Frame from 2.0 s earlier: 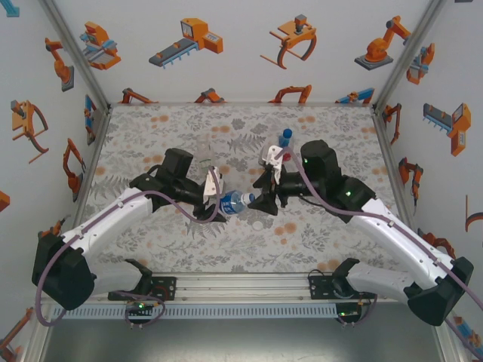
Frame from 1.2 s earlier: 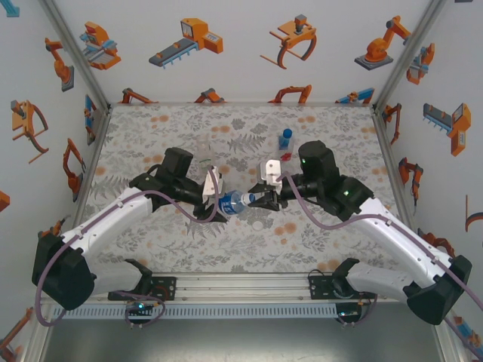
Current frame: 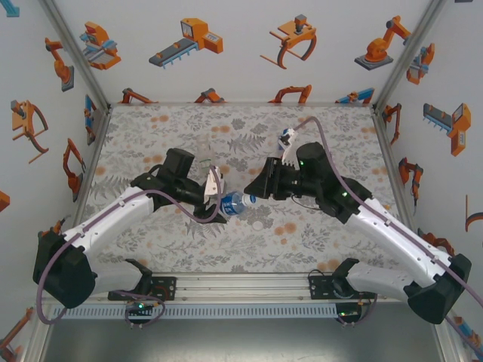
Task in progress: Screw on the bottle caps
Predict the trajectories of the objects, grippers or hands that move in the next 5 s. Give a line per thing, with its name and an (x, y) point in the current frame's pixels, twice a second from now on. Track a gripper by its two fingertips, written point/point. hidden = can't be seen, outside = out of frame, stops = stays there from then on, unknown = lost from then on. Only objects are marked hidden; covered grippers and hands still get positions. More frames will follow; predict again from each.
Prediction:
robot's right gripper: (249, 175)/(258, 177) (248, 193)/(252, 180) (246, 204)/(247, 190) (245, 199)/(246, 189) (254, 183)/(259, 187) (254, 170)/(263, 174) (253, 200)/(256, 181) (248, 206)/(249, 190) (246, 203)/(246, 196) (254, 187)/(258, 189) (254, 180)/(263, 179)

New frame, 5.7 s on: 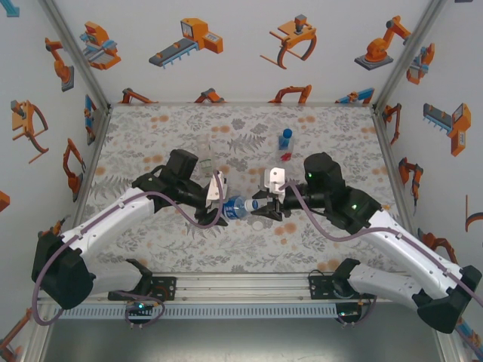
blue-label plastic bottle: (229, 208) (229, 208) (229, 205) (230, 203) (244, 190) (257, 166) (262, 149) stops
white and blue bottle cap: (252, 205) (252, 205) (250, 203) (250, 198) (260, 180) (265, 152) (263, 134) (263, 134) (263, 134) hidden (263, 134)
robot's left gripper: (237, 203)/(234, 220) (237, 204)/(233, 220) (235, 201)/(232, 217) (234, 199)/(232, 216) (235, 189)/(232, 219) (222, 172)/(230, 201) (208, 158)/(224, 179) (207, 155)/(224, 176) (206, 153)/(223, 174) (180, 148)/(205, 161) (146, 160)/(176, 164)
robot's right gripper: (248, 208)/(248, 194) (246, 206)/(247, 195) (253, 186)/(259, 189) (257, 184)/(262, 190) (263, 166)/(270, 170) (266, 135)/(274, 135) (260, 118)/(268, 117) (258, 123)/(266, 122) (256, 124)/(268, 121) (247, 122)/(267, 119) (208, 153)/(232, 144)

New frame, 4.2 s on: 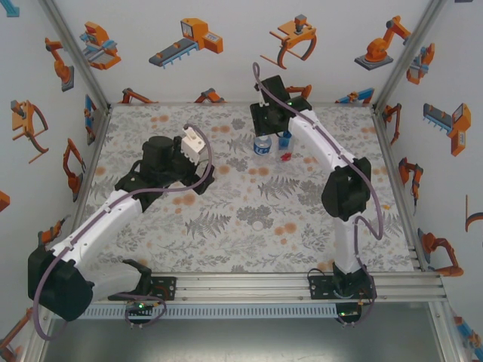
clear green-label bottle: (205, 158) (205, 158) (205, 158) (205, 158) hidden hidden (233, 164) (238, 169) (245, 175) (248, 175) (249, 173)
robot's left gripper: (198, 150)/(218, 169) (162, 150)/(190, 159) (146, 170)/(175, 171) (145, 175)/(174, 174) (147, 180)/(175, 178) (158, 179)/(185, 179) (189, 163)/(207, 174) (222, 169)/(228, 198) (251, 175)/(249, 204) (259, 174)/(256, 200) (260, 175)/(258, 195)
robot's right gripper: (256, 122)/(268, 120) (233, 134)/(256, 129) (202, 151)/(225, 143) (194, 160)/(218, 153) (193, 149)/(210, 145) (199, 156)/(213, 150) (216, 159)/(227, 146) (229, 186)/(233, 168) (232, 186)/(234, 167) (236, 177)/(241, 158) (238, 175)/(243, 156)

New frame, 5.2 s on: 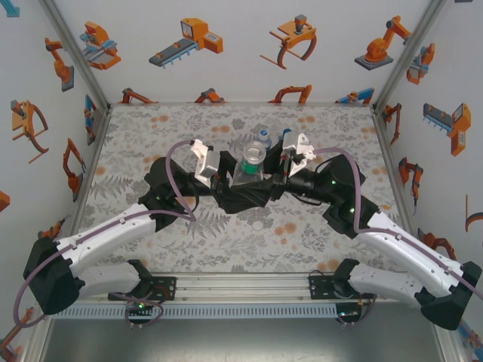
clear green-label bottle: (249, 173) (223, 160) (201, 151) (196, 154) stops
robot's left gripper: (260, 175)/(258, 195) (233, 160)/(237, 178) (201, 156)/(208, 170) (195, 163)/(203, 175) stops
robot's right gripper: (239, 174)/(243, 155) (247, 170)/(261, 148) (248, 176)/(261, 171) (252, 200)/(265, 199) (252, 208)/(264, 208) stops

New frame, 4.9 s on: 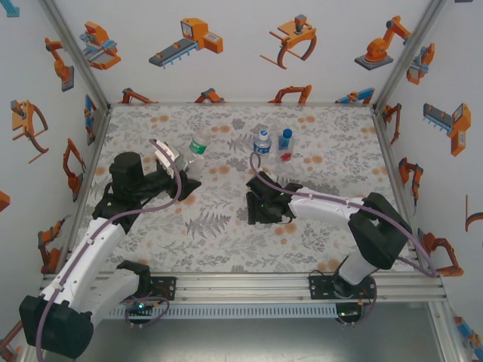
robot's right gripper: (251, 211)/(265, 210) (251, 212)/(265, 211) (253, 213)/(258, 213) (258, 209)/(265, 212) (260, 206)/(272, 209) (248, 211)/(261, 209) stops

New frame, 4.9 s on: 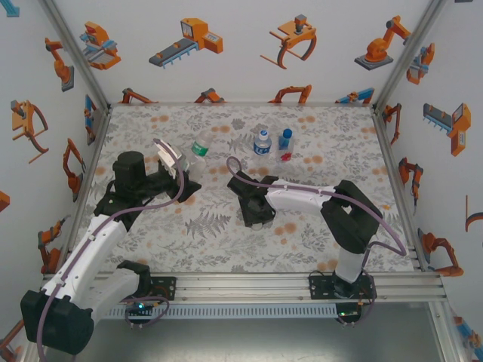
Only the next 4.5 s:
clear green-label bottle: (196, 156) (196, 156) (197, 157) (204, 166) (216, 185) (222, 203) stops
clear bottle cap: (257, 225) (257, 225) (258, 223) (261, 212) (265, 194) (271, 189) (262, 202) (257, 203) (255, 203) (253, 201)
robot's left gripper: (193, 165)/(202, 176) (193, 165)/(202, 176) (193, 165)/(202, 176) (202, 170)/(209, 182) (215, 185)/(218, 202) (221, 200)/(221, 218) stops
robot's right gripper: (249, 214)/(260, 212) (249, 215)/(260, 212) (249, 215)/(259, 212) (248, 194)/(258, 191) (255, 179)/(264, 170) (262, 194)/(267, 179) (253, 211)/(253, 195) (248, 210)/(248, 194) (247, 211)/(247, 194) (244, 201)/(248, 187)

